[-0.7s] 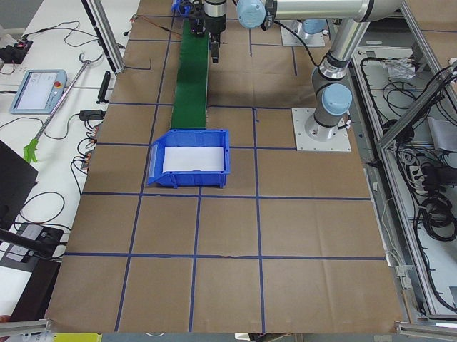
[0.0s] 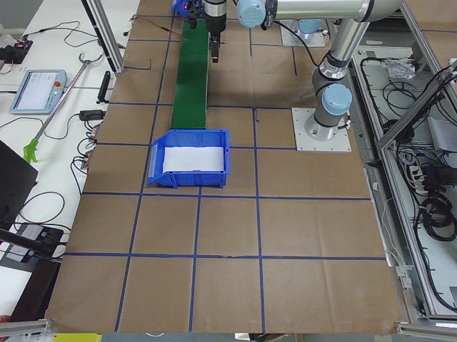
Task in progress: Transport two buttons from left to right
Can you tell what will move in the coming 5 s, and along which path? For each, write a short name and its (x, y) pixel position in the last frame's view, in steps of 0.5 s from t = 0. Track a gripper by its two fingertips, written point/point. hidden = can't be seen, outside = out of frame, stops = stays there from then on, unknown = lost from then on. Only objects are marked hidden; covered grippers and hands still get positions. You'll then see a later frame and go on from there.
robot's right gripper: (195, 12)/(196, 8) outside outside outside outside (202, 2)/outside (200, 2)/outside outside outside outside outside

